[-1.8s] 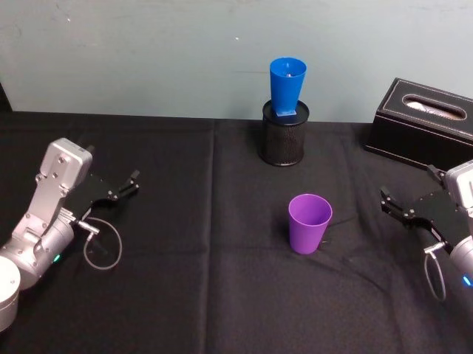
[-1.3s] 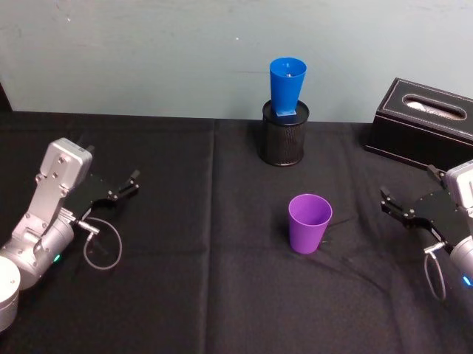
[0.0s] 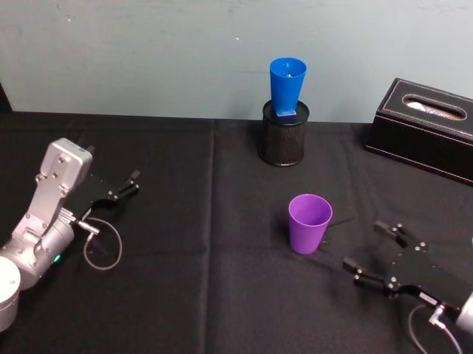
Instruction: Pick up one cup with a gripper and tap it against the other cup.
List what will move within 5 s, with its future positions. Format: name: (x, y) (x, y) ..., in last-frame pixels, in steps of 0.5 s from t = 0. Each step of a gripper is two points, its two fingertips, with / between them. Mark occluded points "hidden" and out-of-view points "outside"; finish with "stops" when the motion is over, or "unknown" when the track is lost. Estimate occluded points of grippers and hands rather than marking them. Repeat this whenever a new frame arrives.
purple plastic cup: (309, 223) (309, 223) (309, 223) (309, 223) (309, 222) (310, 221) (309, 219) (309, 214) (313, 170) (311, 144) (311, 137)
robot's right gripper: (345, 263)/(375, 227) (316, 258)/(345, 224) (299, 241)/(328, 209) (290, 228)/(320, 199) (289, 225)/(319, 197) (292, 221)/(315, 199) (292, 221)/(314, 200) (291, 216)/(314, 194) (294, 170)/(317, 146) (292, 143)/(315, 119) (291, 136)/(314, 113)

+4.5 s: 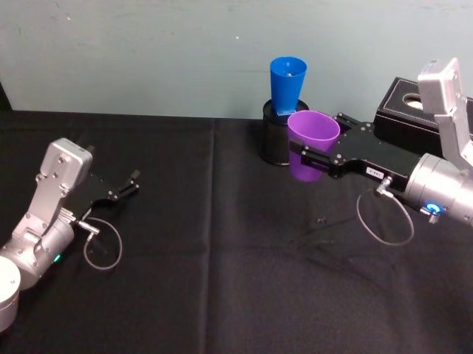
purple plastic cup: (311, 144) (311, 137) (311, 137) (311, 137) (311, 137) (311, 137) (311, 137) (311, 137) (311, 137) (305, 132) (293, 120)
robot's right gripper: (292, 143)/(315, 119) (291, 136)/(314, 113) (291, 136)/(314, 113) (291, 136)/(315, 113) (291, 136)/(315, 113) (291, 136)/(315, 113) (291, 136)/(315, 113) (291, 136)/(315, 113) (291, 136)/(315, 113) (289, 137)/(312, 113) (269, 113)/(291, 93)

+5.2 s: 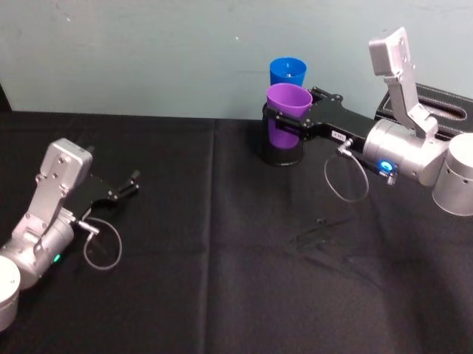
purple plastic cup: (287, 114) (290, 102) (293, 89) (296, 86) (296, 83) (296, 80) (296, 77) stops
robot's right gripper: (269, 110)/(292, 92) (275, 98)/(299, 81) (275, 85)/(299, 69) (279, 82)/(303, 66) (278, 78)/(302, 62) (278, 75)/(303, 59) (279, 72)/(303, 56) stops

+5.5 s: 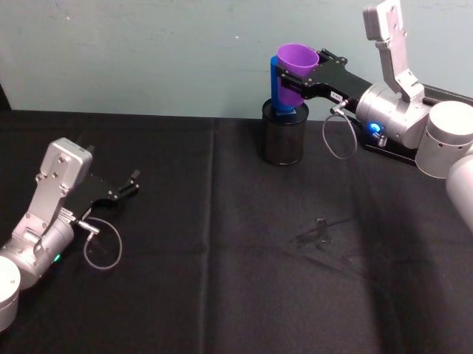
purple plastic cup: (296, 74) (296, 74) (296, 74) (294, 76) (294, 85) (298, 98) (302, 108) (305, 124) (307, 140) (307, 145) (308, 144)
robot's right gripper: (278, 69)/(303, 54) (278, 69)/(303, 53) (278, 69)/(303, 53) (277, 70)/(302, 54) (276, 81)/(300, 65) (281, 93)/(304, 75) (283, 105)/(306, 86) (288, 120)/(310, 99) (289, 144)/(310, 120) stops

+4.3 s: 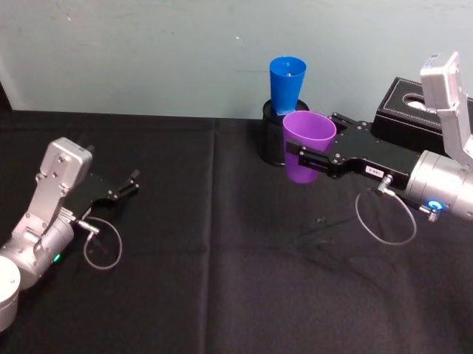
purple plastic cup: (307, 145) (308, 144) (307, 145) (303, 153) (309, 180) (310, 209) (310, 219) (312, 221) stops
robot's right gripper: (288, 145)/(310, 121) (289, 143)/(310, 119) (289, 143)/(311, 119) (282, 152)/(303, 128) (293, 185)/(313, 161) (294, 213)/(314, 188) (293, 223)/(312, 199) (295, 224)/(314, 200) (294, 225)/(315, 198) (292, 228)/(318, 196) (295, 205)/(323, 173)

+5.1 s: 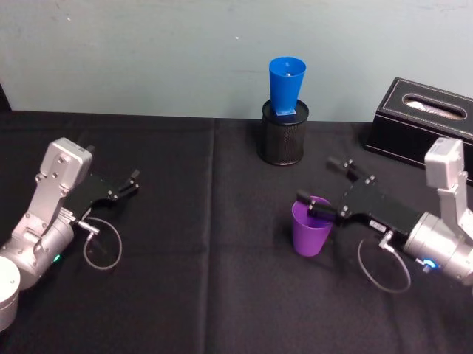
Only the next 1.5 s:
robot's right gripper: (298, 197)/(326, 165) (342, 156)/(381, 138) (359, 170)/(402, 159) (358, 170)/(400, 159)

